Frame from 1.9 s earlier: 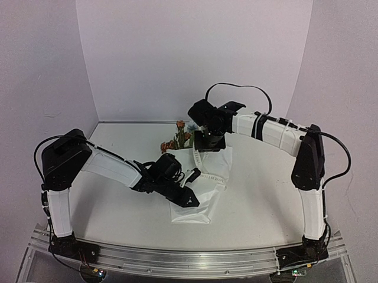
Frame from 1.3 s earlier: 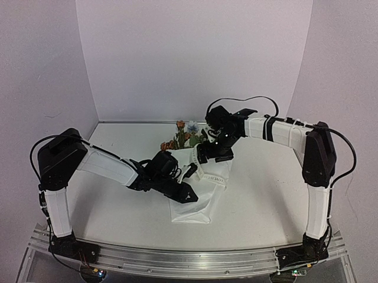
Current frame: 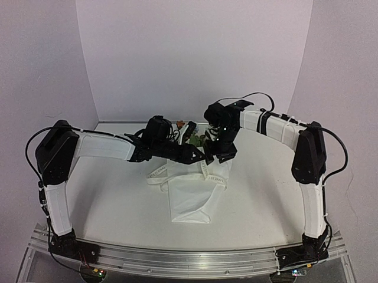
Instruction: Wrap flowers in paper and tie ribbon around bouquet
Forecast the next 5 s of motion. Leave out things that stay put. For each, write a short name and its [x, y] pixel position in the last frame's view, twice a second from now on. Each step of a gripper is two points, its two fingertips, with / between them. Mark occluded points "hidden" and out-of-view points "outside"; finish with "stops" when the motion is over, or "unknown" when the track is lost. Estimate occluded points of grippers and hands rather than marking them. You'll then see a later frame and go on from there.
left gripper: [205, 159]/[206, 156] [196, 152]/[197, 150] [195, 157]/[196, 154] [194, 157]/[196, 155] [194, 157]/[196, 154] [195, 157]/[196, 155] [195, 157]/[196, 155] [195, 162]/[196, 160] [194, 167]/[196, 165] [195, 169]/[196, 167] [195, 170]/[197, 168]
right gripper: [207, 165]/[220, 163] [207, 175]/[220, 172] [206, 175]/[213, 174] [208, 178]/[212, 177] [211, 181]/[213, 180] [212, 181]/[215, 180] stops

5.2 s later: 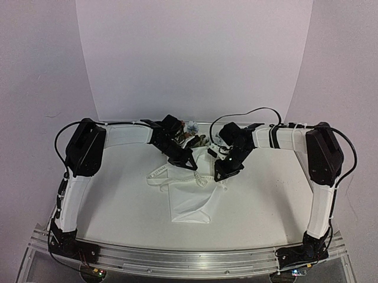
left gripper: [196, 170]/[197, 168] [197, 170]/[199, 168] [199, 176]/[201, 174] [200, 178]/[201, 176] [199, 177]/[200, 175] [198, 177]/[200, 175] [198, 177]/[199, 174] [197, 176]/[199, 174] [191, 175]/[194, 172] [173, 173]/[179, 166] [154, 170]/[164, 160]
right gripper: [216, 182]/[217, 181] [219, 182]/[221, 182] [225, 177]/[228, 177] [226, 174]/[229, 174] [219, 176]/[226, 176] [212, 178]/[223, 177] [213, 178]/[221, 178] [214, 177]/[220, 178] [216, 179]/[219, 180] [218, 184]/[221, 185] [221, 189]/[223, 190]

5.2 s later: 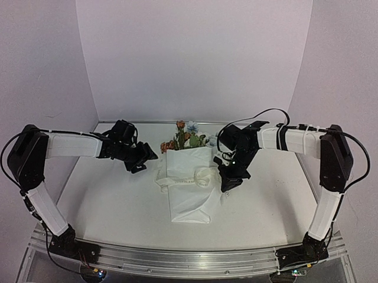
paper-wrapped flower bouquet: [194, 173] [194, 173] [194, 173] [193, 173] [191, 171] [189, 169] [189, 164] [187, 165] [186, 169] stops
left gripper: [146, 169]/[158, 158] [151, 174]/[159, 166] [155, 179]/[159, 174] [150, 178]/[151, 176] [131, 170]/[132, 168] [112, 162]/[114, 160] [97, 165]/[98, 163] [86, 171]/[87, 169] [83, 176]/[86, 170] [85, 176]/[91, 164] [116, 181]/[122, 164]
right gripper: [222, 192]/[224, 192] [222, 192]/[224, 192] [223, 192]/[224, 193] [232, 191]/[234, 191] [254, 188]/[256, 188] [276, 185]/[278, 184] [289, 183]/[291, 182] [300, 183]/[302, 183] [300, 182]/[307, 184] [290, 180]/[305, 185] [263, 178]/[274, 182]

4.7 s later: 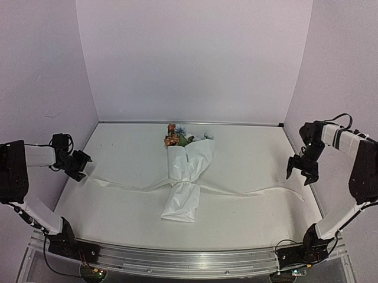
paper-wrapped flower bouquet: [187, 171] [187, 171] [187, 171] [187, 171] [186, 170] [186, 173] [188, 177] stops
cream printed ribbon: [190, 185] [190, 185] [190, 185] [190, 184] [190, 183] [189, 186] [189, 190] [194, 192] [197, 192] [200, 192] [201, 192]
left gripper: [86, 176]/[92, 162] [131, 183]/[138, 166] [155, 195]/[159, 176] [155, 189]/[158, 177] [156, 182]/[157, 178] [150, 183]/[151, 181] [147, 188]/[148, 185] [159, 184]/[160, 182] [188, 186]/[190, 183] [212, 188]/[214, 185] [215, 194]/[217, 191]
right gripper: [287, 179]/[305, 185] [250, 178]/[259, 180] [221, 202]/[234, 207] [220, 199]/[228, 203] [218, 197]/[222, 199] [222, 199]/[224, 201] [230, 205]/[232, 206] [234, 208]/[237, 210] [236, 202]/[241, 202] [236, 196]/[243, 195] [229, 191]/[237, 194]

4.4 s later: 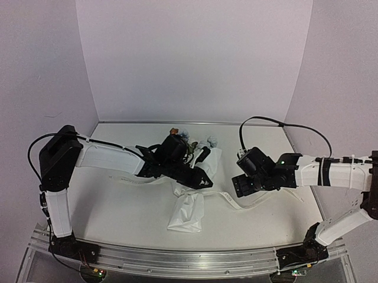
cream printed ribbon: [200, 192] [200, 192] [201, 192] [202, 192] [202, 192] [202, 192] [202, 192] [201, 191] [199, 188] [195, 184] [193, 182]
left gripper: [211, 187]/[213, 184] [214, 193]/[216, 190] [217, 199]/[219, 196] [220, 205]/[222, 202] [211, 190]/[213, 186] [202, 174]/[204, 171] [198, 173]/[200, 170] [196, 170]/[198, 167] [198, 161]/[199, 157] [199, 154]/[200, 150] [202, 149]/[202, 146]
right gripper: [238, 197]/[244, 196] [230, 192]/[238, 194] [223, 187]/[233, 193] [215, 182]/[227, 191] [242, 185]/[257, 194] [269, 188]/[286, 197] [280, 190]/[289, 195] [279, 180]/[281, 181] [241, 138]/[243, 139] [200, 121]/[201, 123] [179, 112]/[180, 114]

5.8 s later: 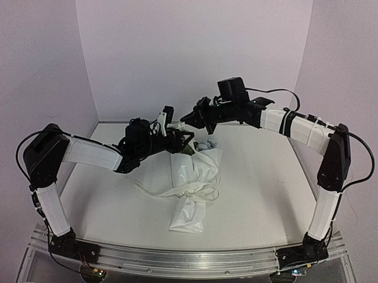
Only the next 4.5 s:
cream printed ribbon: [191, 182] [189, 182] [185, 182] [182, 183] [187, 187] [193, 193] [197, 197] stops
left gripper: [193, 137]/[194, 133] [183, 132]/[184, 130] [175, 137]/[176, 135] [169, 144]/[170, 142] [192, 173]/[194, 170] [220, 204]/[222, 201] [227, 211]/[230, 208] [204, 168]/[206, 164] [197, 171]/[198, 167] [194, 171]/[195, 167]
right gripper: [180, 120]/[184, 123] [193, 135]/[204, 145] [206, 174]/[212, 178] [215, 192]/[218, 193] [210, 175]/[213, 177] [206, 164]/[208, 165] [209, 165]/[211, 167] [208, 171]/[210, 172] [202, 171]/[204, 173] [197, 172]/[199, 174]

